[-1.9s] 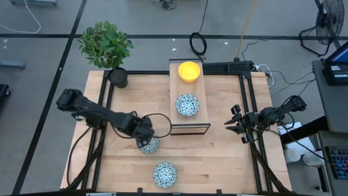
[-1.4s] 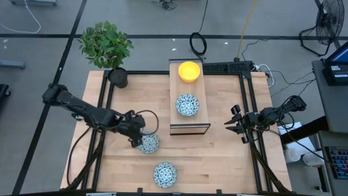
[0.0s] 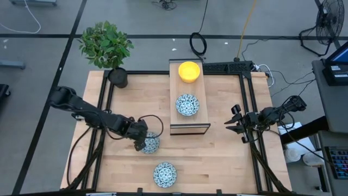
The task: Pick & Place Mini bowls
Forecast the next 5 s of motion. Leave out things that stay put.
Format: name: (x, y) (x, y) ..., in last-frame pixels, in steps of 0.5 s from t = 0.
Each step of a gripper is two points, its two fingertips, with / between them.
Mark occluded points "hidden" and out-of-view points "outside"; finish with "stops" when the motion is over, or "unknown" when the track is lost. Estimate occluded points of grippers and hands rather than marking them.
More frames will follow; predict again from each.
blue patterned mini bowl: (148, 143) (148, 143) (148, 143) (148, 143) (148, 143) (148, 142) (150, 143) (153, 144) (160, 143) (168, 139) (174, 121)
robot's left gripper: (141, 133)/(145, 140) (140, 132)/(144, 140) (143, 130)/(147, 137) (142, 129)/(146, 137) (142, 129)/(146, 137) (143, 132)/(145, 134) (146, 134)/(146, 134) (151, 134)/(151, 134) (161, 131)/(161, 132) (171, 128)/(171, 128) (174, 99)/(174, 100)

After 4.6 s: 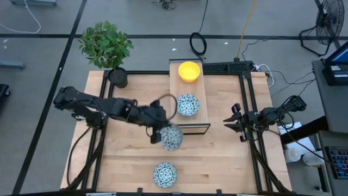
blue patterned mini bowl: (170, 138) (175, 117) (180, 97) (186, 101) (186, 103) (185, 106) stops
robot's left gripper: (172, 124)/(172, 124) (173, 95)/(173, 96) (178, 88)/(178, 89) (184, 92)/(184, 92) (182, 94)/(182, 95) (182, 98)/(183, 99) (185, 96)/(186, 101) (189, 87)/(192, 96) (186, 95)/(185, 105) (161, 141)/(157, 153) (155, 157)/(151, 170)

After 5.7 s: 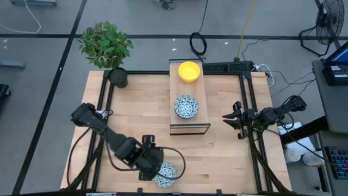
blue patterned mini bowl: (165, 175) (165, 175) (165, 175) (164, 174) (161, 171) (154, 164) hidden hidden hidden (157, 153) (154, 153)
robot's left gripper: (157, 153)/(156, 165) (164, 164)/(161, 174) (164, 174)/(164, 175) (164, 174)/(164, 174) (160, 169)/(160, 169) (154, 162)/(154, 162) (144, 152)/(144, 152) (148, 150)/(148, 150) (157, 157)/(157, 157) stops

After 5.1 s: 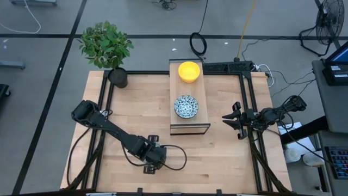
robot's left gripper: (158, 156)/(158, 157) (162, 156)/(161, 158) (151, 137)/(152, 139) (143, 137)/(146, 146) (143, 142)/(146, 149) (146, 140)/(149, 148) (150, 139)/(151, 146) stops

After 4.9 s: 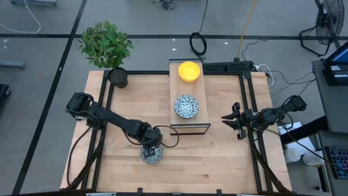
blue patterned mini bowl: (152, 153) (152, 153) (152, 153) (152, 154) (151, 153) (151, 152) (151, 152) (152, 153) (155, 149) (167, 132) (182, 112)
robot's left gripper: (151, 141)/(152, 145) (152, 141)/(152, 145) (151, 142)/(152, 145) (151, 143)/(151, 146) (152, 141)/(152, 144) (152, 141)/(152, 144) (152, 141)/(152, 144) (152, 143)/(152, 144) (153, 140)/(153, 140) (170, 119)/(170, 119) (180, 98)/(180, 99)

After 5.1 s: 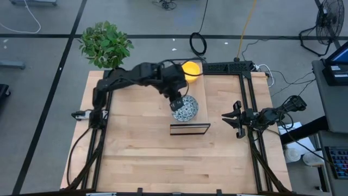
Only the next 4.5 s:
robot's left gripper: (181, 98)/(181, 99) (182, 95)/(182, 96) (182, 95)/(183, 97) (182, 93)/(183, 95) (169, 79)/(170, 81) (117, 68)/(117, 71) (81, 75)/(82, 77) (100, 83)/(102, 85) (140, 96)/(140, 99) (135, 133)/(133, 136)

